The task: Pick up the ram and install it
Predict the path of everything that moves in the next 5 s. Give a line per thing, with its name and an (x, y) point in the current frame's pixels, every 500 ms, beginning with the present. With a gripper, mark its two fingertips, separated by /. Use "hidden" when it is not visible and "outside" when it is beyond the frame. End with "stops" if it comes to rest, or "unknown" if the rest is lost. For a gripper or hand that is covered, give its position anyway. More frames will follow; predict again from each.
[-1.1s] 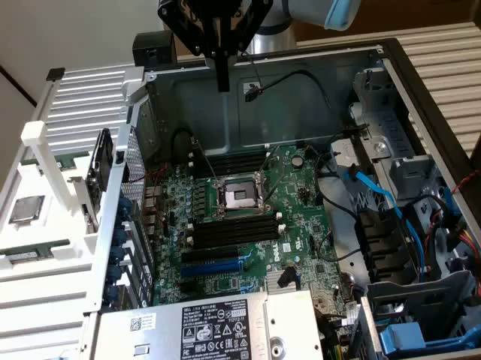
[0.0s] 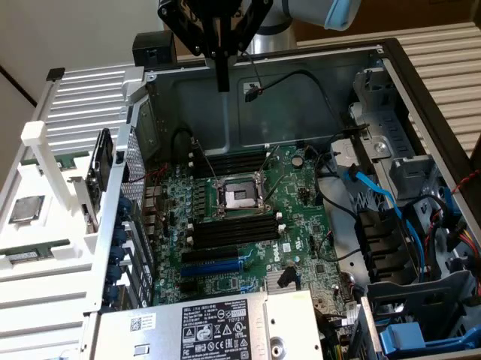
black robot gripper: (221, 91)/(226, 91) (217, 92)/(222, 91) (205, 94)/(211, 93) (189, 96)/(195, 95) (173, 97)/(179, 97) (157, 100)/(163, 99) (138, 102)/(144, 101) (115, 104)/(121, 103) (95, 106)/(101, 106) (77, 109)/(83, 108) (59, 111)/(65, 111)

